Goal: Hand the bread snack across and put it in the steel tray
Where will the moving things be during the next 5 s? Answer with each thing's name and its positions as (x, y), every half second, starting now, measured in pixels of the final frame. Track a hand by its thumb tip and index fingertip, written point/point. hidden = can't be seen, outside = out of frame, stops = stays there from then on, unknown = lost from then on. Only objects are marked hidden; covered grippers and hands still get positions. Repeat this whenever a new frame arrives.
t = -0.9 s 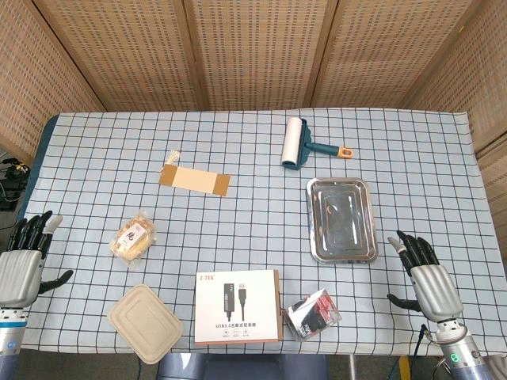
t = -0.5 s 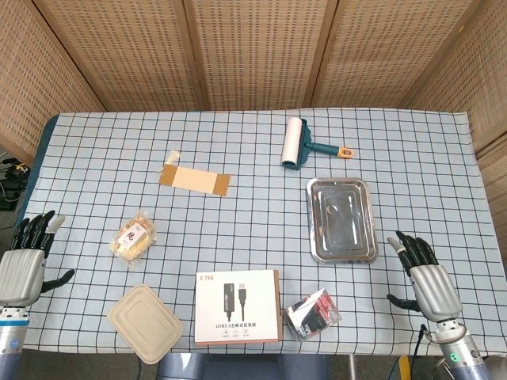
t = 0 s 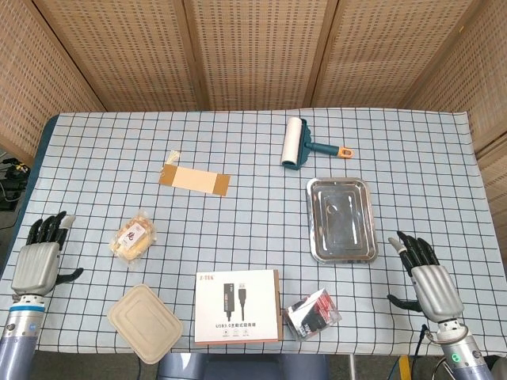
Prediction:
wrapped bread snack: (133, 240) (133, 240) (134, 240) (145, 236) (191, 219) (248, 210) (284, 218) (288, 222) stops
left robot hand: (82, 269)/(74, 216) (118, 260)/(116, 210) (137, 260)/(137, 214) (149, 251)/(149, 216) (191, 233)/(195, 198) (243, 222)/(254, 188) (269, 219)/(287, 177) (216, 219)/(231, 168) (117, 239)/(112, 185) (73, 247)/(56, 190) (76, 248)/(62, 191)
right robot hand: (388, 296)/(389, 238) (387, 297)/(388, 239) (385, 299)/(385, 242) (387, 298)/(388, 241) (397, 291)/(403, 232) (409, 283)/(421, 225) (414, 280)/(427, 222) (409, 282)/(419, 224) (392, 271)/(398, 215) (318, 249)/(311, 194) (294, 247)/(276, 200)

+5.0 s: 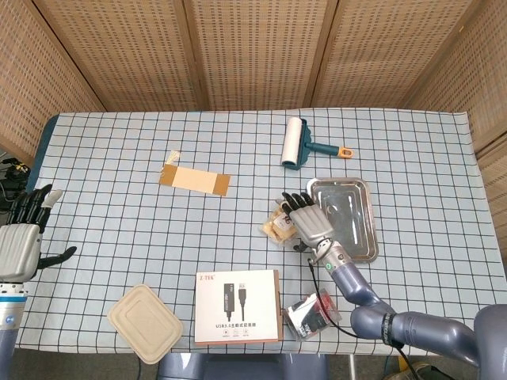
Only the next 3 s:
wrapped bread snack: (288, 222) (285, 225) (290, 225) (328, 204) (347, 218) (345, 222) (346, 223)
right robot hand: (294, 247)/(276, 200) (291, 247)/(276, 206) (294, 242)/(283, 208) (332, 221)/(326, 184) (351, 232)/(350, 190) (360, 230)/(366, 181) (397, 248)/(407, 194)

